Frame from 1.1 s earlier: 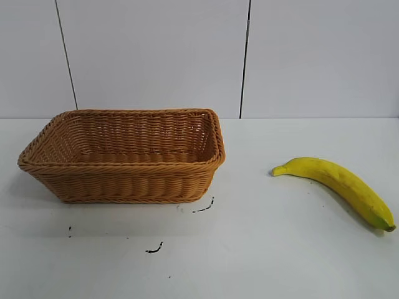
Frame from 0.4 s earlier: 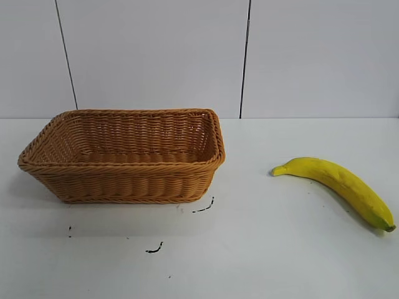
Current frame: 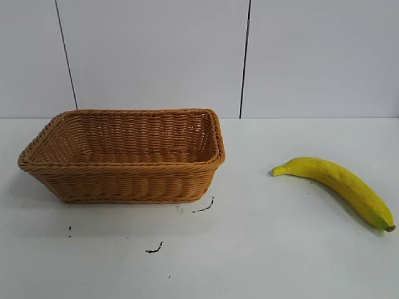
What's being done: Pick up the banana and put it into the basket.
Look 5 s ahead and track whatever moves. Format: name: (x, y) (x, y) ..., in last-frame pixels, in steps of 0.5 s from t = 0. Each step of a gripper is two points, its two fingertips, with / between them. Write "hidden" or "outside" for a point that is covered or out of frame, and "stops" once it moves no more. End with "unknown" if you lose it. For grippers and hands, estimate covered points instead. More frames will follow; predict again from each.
yellow banana: (342, 185) (342, 185) (342, 185) (342, 185) (342, 185) (346, 166) (354, 130) (346, 89) (282, 50) (180, 63) (141, 99)
robot's right gripper: outside outside (343, 138)/(372, 131) (330, 175)/(358, 168) (329, 184)/(354, 178) (337, 183)/(350, 179) (352, 124)/(367, 121) (323, 59)/(337, 55) (222, 49)/(232, 42) (142, 86)/(149, 76) (132, 129)/(138, 119)

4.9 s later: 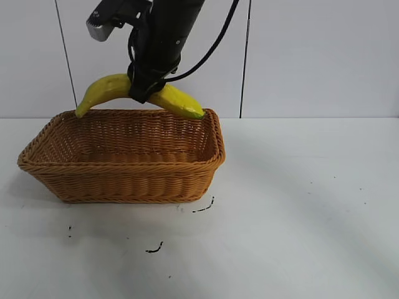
yellow banana: (142, 93) (138, 118) (134, 142) (132, 153) stops
robot's right gripper: (134, 119)/(140, 109) (131, 137)/(138, 126) (118, 106)/(143, 90) (155, 47)/(188, 44) (284, 54)/(317, 54) (324, 56)/(359, 58) (389, 90)/outside outside outside stops

